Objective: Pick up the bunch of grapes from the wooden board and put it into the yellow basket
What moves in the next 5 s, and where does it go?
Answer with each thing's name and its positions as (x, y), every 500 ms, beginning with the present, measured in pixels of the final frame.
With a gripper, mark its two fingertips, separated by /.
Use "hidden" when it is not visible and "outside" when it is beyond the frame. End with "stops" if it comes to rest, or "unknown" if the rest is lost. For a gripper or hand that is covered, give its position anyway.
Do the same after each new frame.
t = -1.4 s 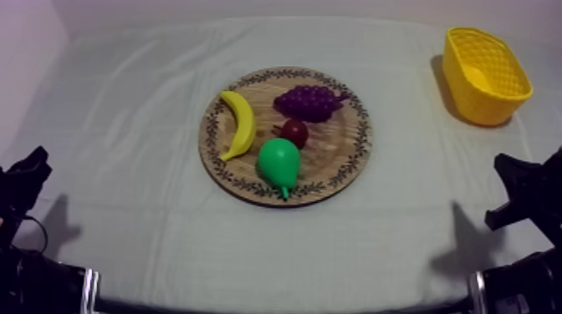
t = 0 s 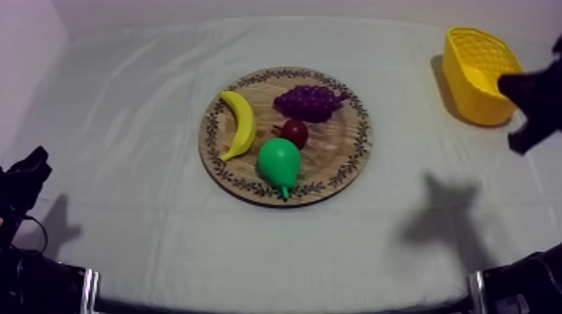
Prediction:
purple grape bunch: (309, 103) (309, 103) (309, 103) (309, 103) (309, 103) (309, 103) (310, 101) (313, 94) hidden hidden (508, 1)
right gripper: (513, 145)/(501, 82) (499, 14)/(492, 0) outside (375, 9)/(354, 3) (324, 48)/(334, 26) (316, 99)/(319, 73) (315, 117)/(319, 90) (317, 108)/(321, 85) outside outside (504, 0)/(518, 0)

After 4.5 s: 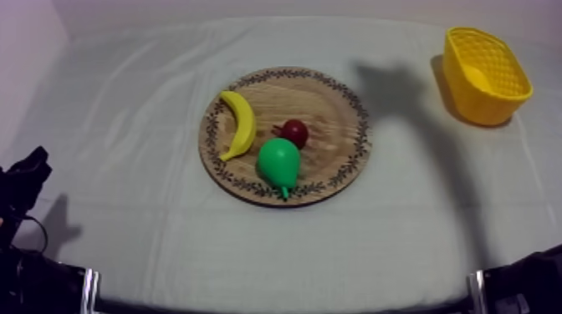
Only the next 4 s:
purple grape bunch: hidden (508, 1) (496, 25) (477, 62) (470, 77) stops
right gripper: outside (504, 0)/(518, 0) (491, 35)/(505, 26) (486, 29)/(514, 31) (506, 16)/(537, 25) (530, 39)/(548, 32) (521, 132)/(526, 90) (499, 196)/(508, 148) (493, 208)/(504, 160)

